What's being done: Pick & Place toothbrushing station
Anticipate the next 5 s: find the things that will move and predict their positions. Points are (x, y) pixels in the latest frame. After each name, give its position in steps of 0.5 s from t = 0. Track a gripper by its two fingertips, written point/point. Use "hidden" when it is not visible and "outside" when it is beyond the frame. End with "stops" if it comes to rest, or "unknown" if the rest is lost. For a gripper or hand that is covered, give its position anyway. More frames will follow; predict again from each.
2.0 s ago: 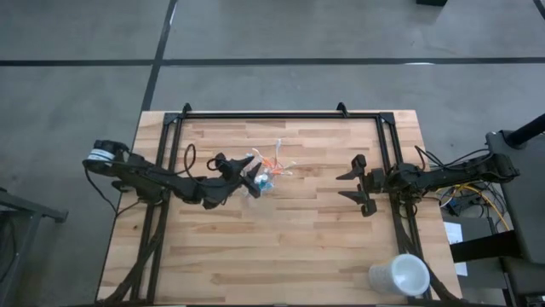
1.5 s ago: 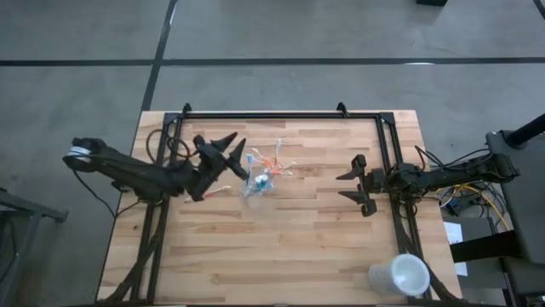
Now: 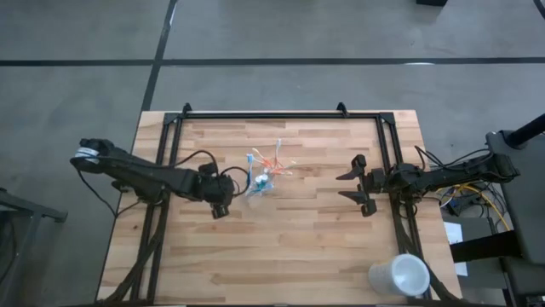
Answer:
orange and white toothbrush: hidden (208, 194) (208, 194) (208, 194) (208, 194) (208, 196) (215, 178) (240, 148) (263, 139) (272, 147) (276, 155)
robot's left gripper: (225, 186)/(227, 194) (227, 186)/(229, 193) (227, 182)/(229, 190) (227, 182)/(229, 190) (228, 184)/(229, 188) (228, 185)/(229, 187) (232, 167)/(233, 168) (244, 130)/(245, 131) (265, 123)/(266, 124) (274, 131)/(275, 132) (279, 140)/(281, 142)

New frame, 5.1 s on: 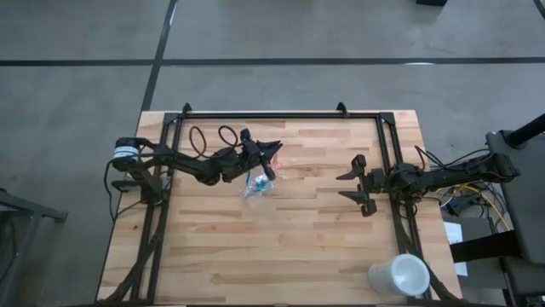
robot's left gripper: (280, 141)/(281, 143) (281, 145)/(282, 147) (280, 149)/(281, 150) (280, 148)/(282, 151) (274, 133)/(278, 140) (244, 129)/(247, 138) (216, 148)/(216, 157) (209, 160)/(209, 169) (212, 173)/(211, 181) (217, 178)/(216, 186) (217, 180)/(216, 187)

